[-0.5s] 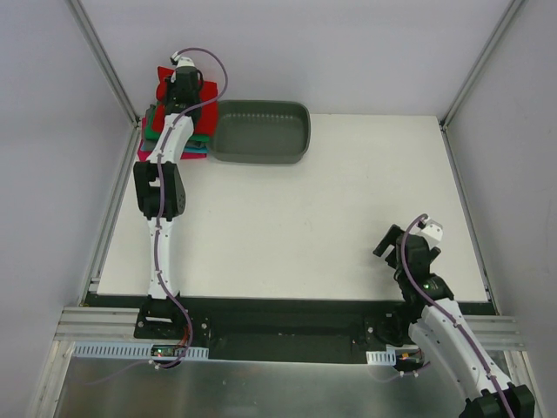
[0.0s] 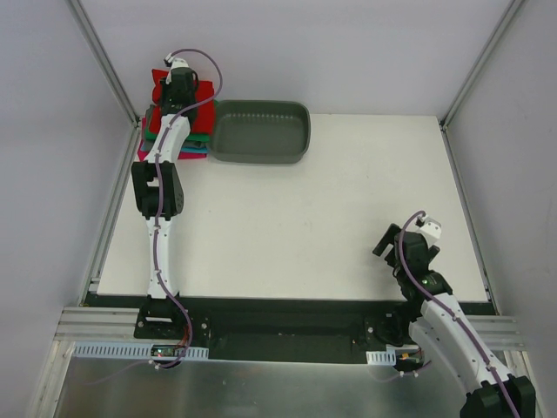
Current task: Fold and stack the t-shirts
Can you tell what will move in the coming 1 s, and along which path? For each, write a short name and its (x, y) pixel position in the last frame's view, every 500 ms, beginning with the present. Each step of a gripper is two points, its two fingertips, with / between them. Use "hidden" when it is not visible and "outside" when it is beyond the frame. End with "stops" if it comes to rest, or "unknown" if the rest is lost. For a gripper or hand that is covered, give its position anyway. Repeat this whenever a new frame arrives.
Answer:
robot's left gripper: (159, 101)/(160, 101) (143, 102)/(169, 100) (163, 109)/(193, 102)

